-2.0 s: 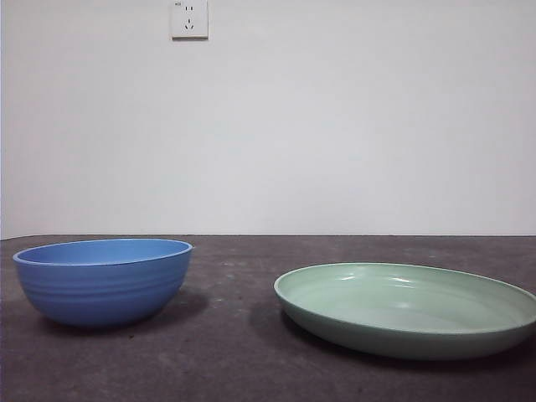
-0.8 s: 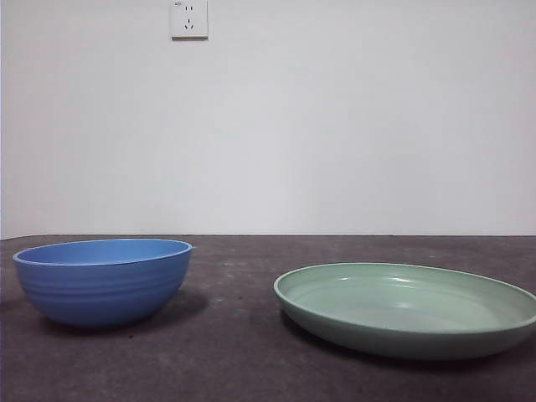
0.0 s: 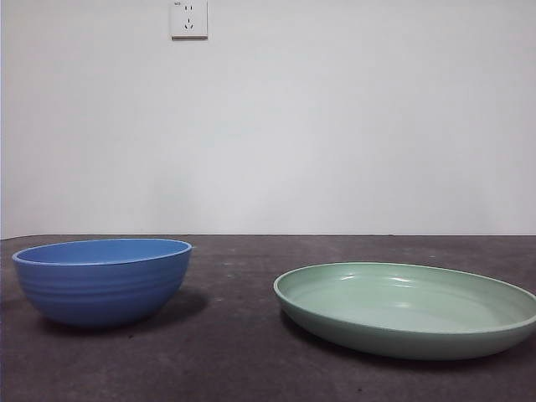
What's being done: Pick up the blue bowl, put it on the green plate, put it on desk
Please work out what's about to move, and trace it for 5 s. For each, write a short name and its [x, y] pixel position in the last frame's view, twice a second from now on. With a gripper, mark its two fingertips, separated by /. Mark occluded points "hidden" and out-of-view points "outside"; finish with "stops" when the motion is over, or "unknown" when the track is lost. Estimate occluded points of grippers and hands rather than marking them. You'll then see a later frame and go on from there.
blue bowl: [102, 282] [102, 282] [102, 282] [102, 282] [102, 282] [102, 282] [102, 282] [102, 282] [103, 277] [207, 204] [361, 236]
left gripper: outside [51, 7]/[121, 0] [24, 39]/[96, 0] [15, 67]/[90, 22] [9, 147]/[85, 96] [12, 222]/[86, 187] [7, 259]/[75, 240] [17, 263]/[69, 259] [35, 263]/[55, 263] [140, 195]/[150, 195] [284, 216]/[294, 216]

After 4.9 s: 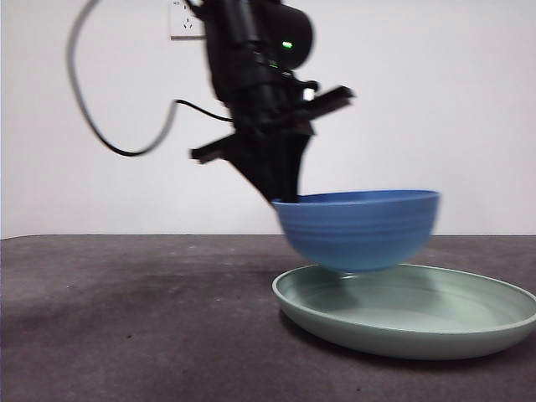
blue bowl: [357, 230] [395, 278] [399, 279] [399, 279] [399, 279] [399, 279] [399, 279] [399, 279] [399, 279] [399, 279] [390, 274]
left gripper: [280, 210]/[290, 210] [312, 256]/[325, 255] [294, 231]/[369, 216] [247, 28]/[326, 4] outside outside outside outside outside outside outside
right gripper: outside outside outside outside outside outside outside [486, 242]/[534, 259] [489, 276]/[531, 288] [481, 291]/[504, 294] [474, 289]/[486, 287]

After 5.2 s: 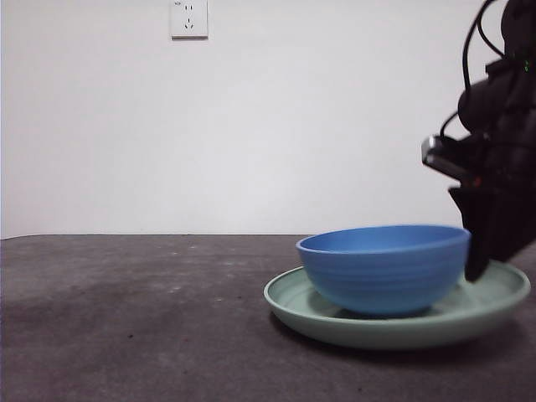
blue bowl: [384, 270] [273, 216] [236, 268] [241, 272] stops
green plate: [397, 302] [273, 245] [237, 299] [240, 302] stops
right gripper: [471, 281]/[482, 278] [361, 235]/[371, 233] [324, 278]/[349, 286] [334, 240]/[392, 264] [392, 113]/[471, 146] [435, 9]/[518, 52] outside outside outside outside outside

